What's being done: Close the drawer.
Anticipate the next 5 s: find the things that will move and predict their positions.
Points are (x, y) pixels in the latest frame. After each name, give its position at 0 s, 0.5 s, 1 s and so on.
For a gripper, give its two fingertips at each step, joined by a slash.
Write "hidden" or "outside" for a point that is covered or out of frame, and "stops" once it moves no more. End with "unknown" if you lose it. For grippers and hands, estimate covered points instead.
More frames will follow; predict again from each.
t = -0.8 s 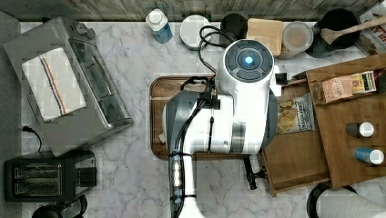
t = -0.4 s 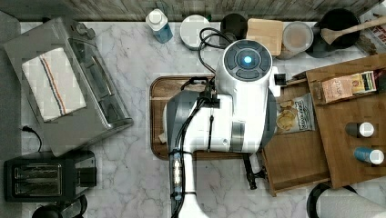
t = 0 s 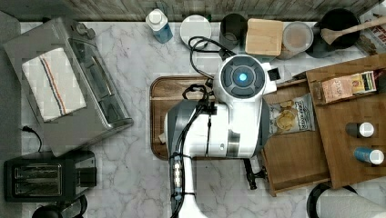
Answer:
wooden drawer with black handle: (292, 135) (292, 135) (292, 135) (292, 135) (292, 135) (300, 133) (313, 130) (326, 126) (339, 123) (343, 122) (343, 122)
gripper: (230, 96)/(225, 93) (222, 102)/(216, 101) (219, 120)/(214, 120) (218, 132)/(213, 133) (225, 144)/(221, 145) (247, 148)/(242, 150) (258, 140)/(254, 141) (273, 126)/(269, 127) (290, 120)/(285, 122) (294, 118)/(290, 120) (294, 118)/(289, 120)

